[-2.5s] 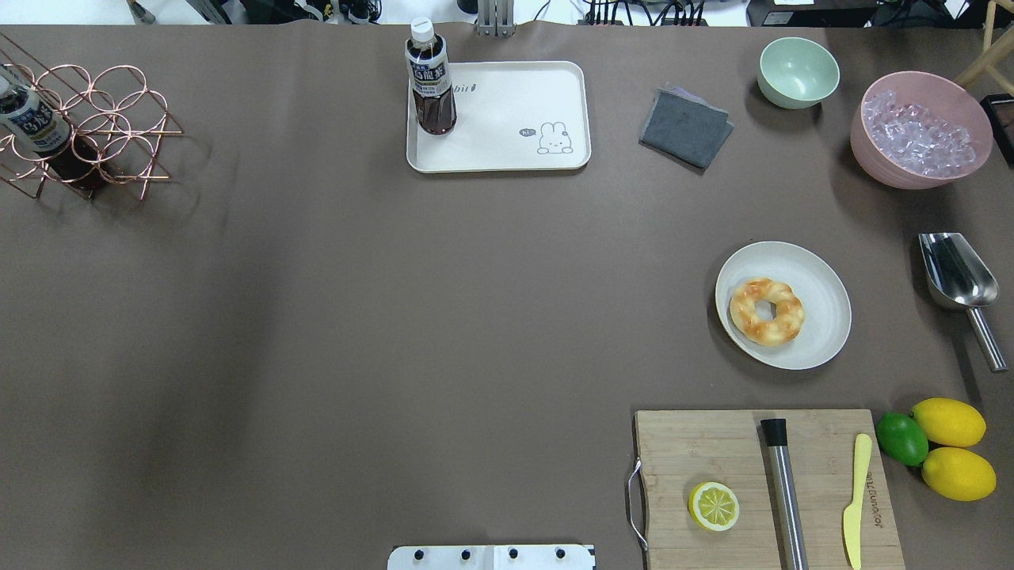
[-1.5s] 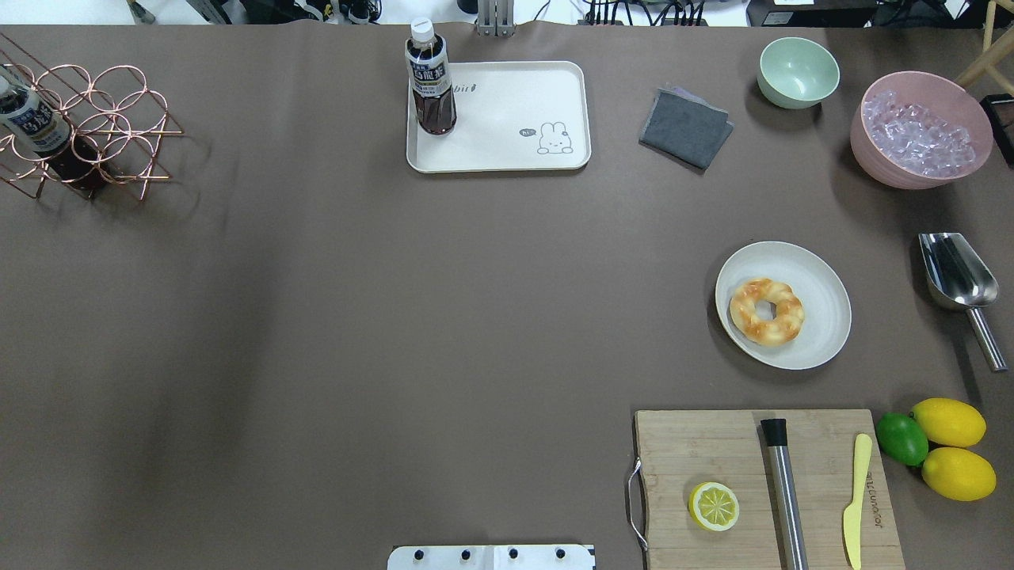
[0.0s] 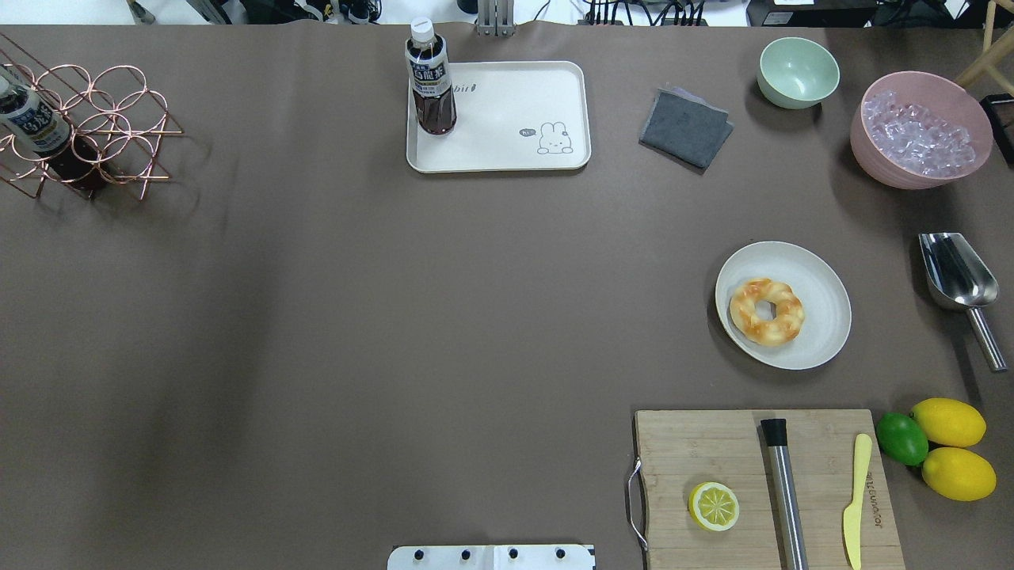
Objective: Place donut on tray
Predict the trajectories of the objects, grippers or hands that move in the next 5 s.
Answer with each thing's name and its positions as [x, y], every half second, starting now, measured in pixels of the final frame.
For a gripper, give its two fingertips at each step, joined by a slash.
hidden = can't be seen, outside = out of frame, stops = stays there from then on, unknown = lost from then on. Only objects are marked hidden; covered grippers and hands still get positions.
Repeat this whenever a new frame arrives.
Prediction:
black robot gripper: outside outside outside outside outside outside [984, 211]/[1001, 230] [891, 236]/[920, 253] [841, 261]/[869, 275] [827, 279]/[853, 290] [820, 290]/[839, 295]

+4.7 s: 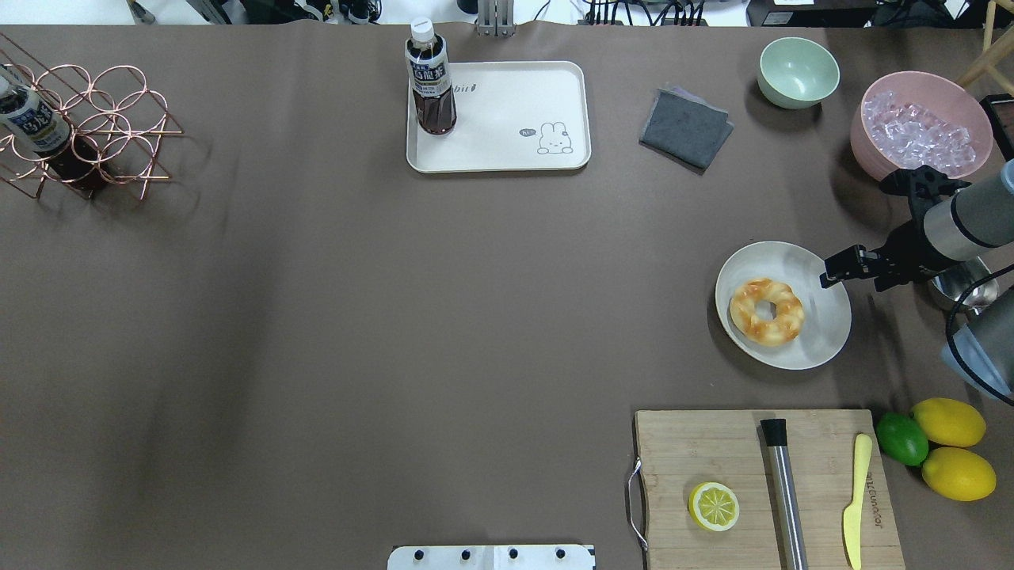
white round plate: [783, 306] [783, 306] [760, 294] [735, 279] [688, 219] [640, 158] [602, 129] [568, 115] [534, 101] [532, 106] [529, 114]
golden donut: [767, 312] [767, 312] [743, 301] [716, 286] [668, 226] [620, 166] [583, 136] [551, 121] [520, 106] [516, 111] [512, 117]
black robot gripper: [822, 285]/[848, 295] [819, 292]/[834, 296] [809, 290]/[821, 291] [795, 283]/[805, 283] [748, 227]/[757, 228] [700, 171]/[710, 172] [660, 143]/[669, 144] [624, 128]/[633, 131] [588, 114]/[596, 117] [580, 111]/[596, 119] [572, 98]/[601, 114]

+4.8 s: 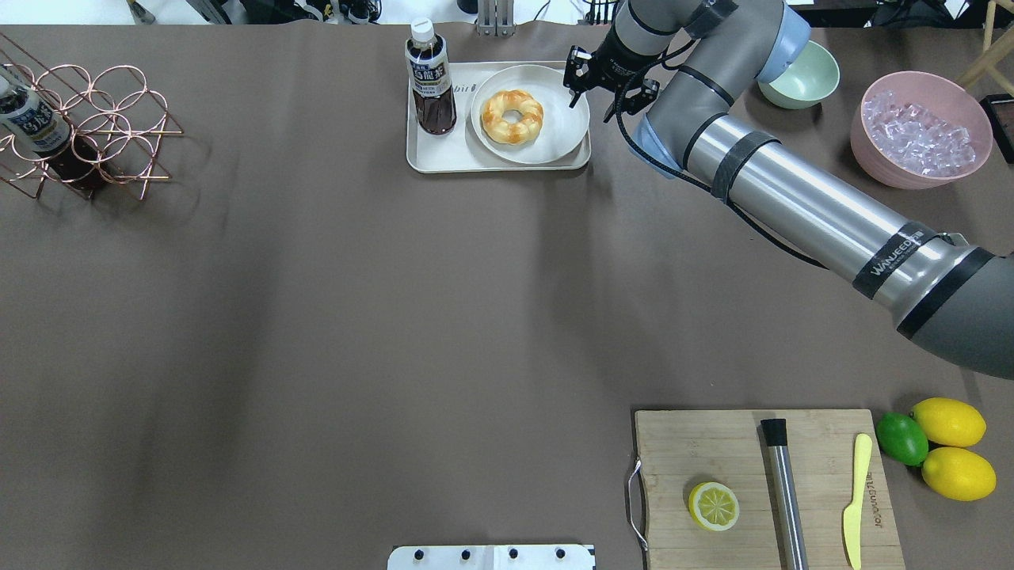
black robot gripper: [570, 106]/[597, 120] [573, 87]/[608, 105] [668, 117]/[705, 135] [769, 151]/[808, 168] outside outside outside outside outside outside outside

